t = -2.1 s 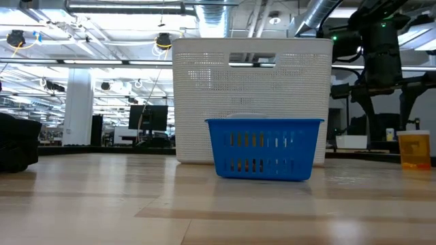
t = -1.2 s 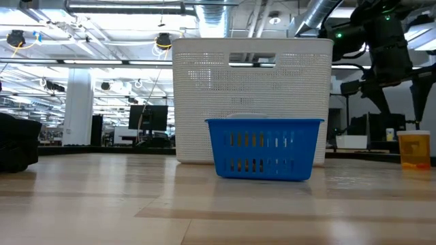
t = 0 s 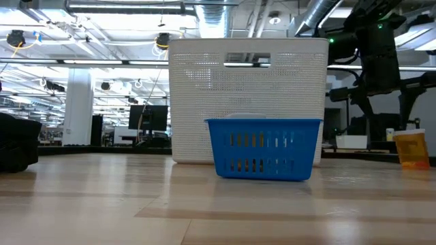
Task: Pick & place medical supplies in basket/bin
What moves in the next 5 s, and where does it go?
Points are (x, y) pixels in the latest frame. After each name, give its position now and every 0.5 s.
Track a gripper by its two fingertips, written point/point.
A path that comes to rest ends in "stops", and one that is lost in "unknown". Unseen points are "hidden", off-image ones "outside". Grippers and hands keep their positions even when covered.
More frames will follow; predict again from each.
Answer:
small amber pill bottle with white cap: (411, 150) (421, 154) (423, 156) (423, 156) (422, 156) (422, 156) (422, 156) (423, 156) (425, 156) stops
robot's right gripper: (377, 134)/(402, 132) (360, 126)/(383, 127) (368, 118)/(386, 120) (418, 121)/(426, 122) (435, 130)/(435, 126) outside outside/(430, 141) outside/(421, 147) outside/(427, 151) outside/(426, 155) outside/(416, 158)

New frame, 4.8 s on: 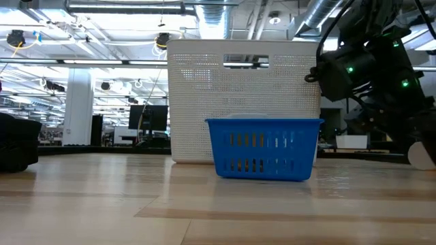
small amber pill bottle with white cap: (428, 156) (428, 156) (425, 156) (417, 148) (384, 113) (351, 77) (319, 55) (294, 79) (281, 85) (280, 111) (281, 139)
robot's right gripper: outside/(415, 159) outside/(415, 157) outside/(419, 156) (434, 161)/(416, 155) (431, 133)/(413, 129) (401, 78)/(393, 83) (298, 42)/(303, 53) (281, 68)/(289, 77) (269, 76)/(278, 85) (270, 92)/(279, 99) (271, 89)/(280, 97)

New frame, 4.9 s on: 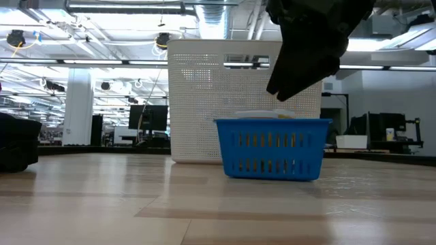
large white perforated bin: (245, 101) (245, 101) (245, 101) (245, 101) (245, 101) (245, 101) (245, 101) (245, 101) (245, 101) (253, 100) (261, 100)
robot's left gripper: outside outside outside outside outside outside outside (144, 36)/(144, 36) (168, 86)/(168, 86) (184, 102)/(184, 102) (186, 96)/(186, 96)
robot's right gripper: (271, 91)/(280, 98) (284, 62)/(293, 74) (315, 108)/(316, 109) (324, 121)/(324, 121) (318, 131)/(318, 131) (316, 131)/(316, 131) (332, 65)/(332, 65) (333, 34)/(333, 34) (338, 19)/(338, 19) (347, 10)/(347, 10) (347, 9)/(347, 10)

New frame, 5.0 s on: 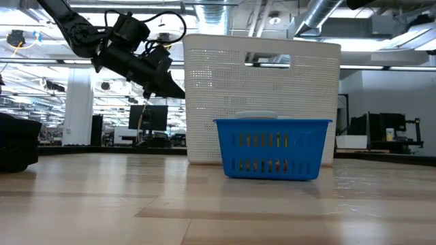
large white perforated bin: (261, 100) (268, 101) (275, 102) stops
robot's left gripper: (186, 96)/(186, 96) (193, 87)/(193, 87) (200, 91)/(200, 91) (170, 56)/(170, 56) (134, 55)/(134, 55) (131, 69)/(131, 69) (110, 55)/(110, 55) (109, 59)/(109, 59) (117, 68)/(117, 68) stops
robot's right gripper: (347, 9)/(347, 10) (345, 9)/(345, 9) (356, 3)/(356, 3) (380, 10)/(380, 10) outside outside outside outside outside outside (295, 6)/(294, 6)

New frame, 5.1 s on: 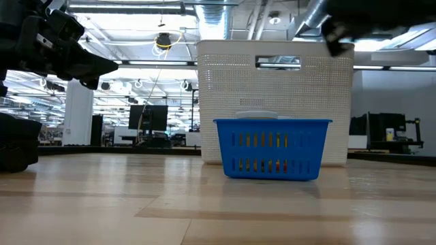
robot's right gripper: (320, 10)/(320, 10) (361, 55)/(361, 55) (353, 72)/(353, 72) (370, 72)/(370, 72) (372, 59)/(372, 59) (354, 69)/(354, 69) (349, 70)/(349, 70) (343, 74)/(343, 74) stops

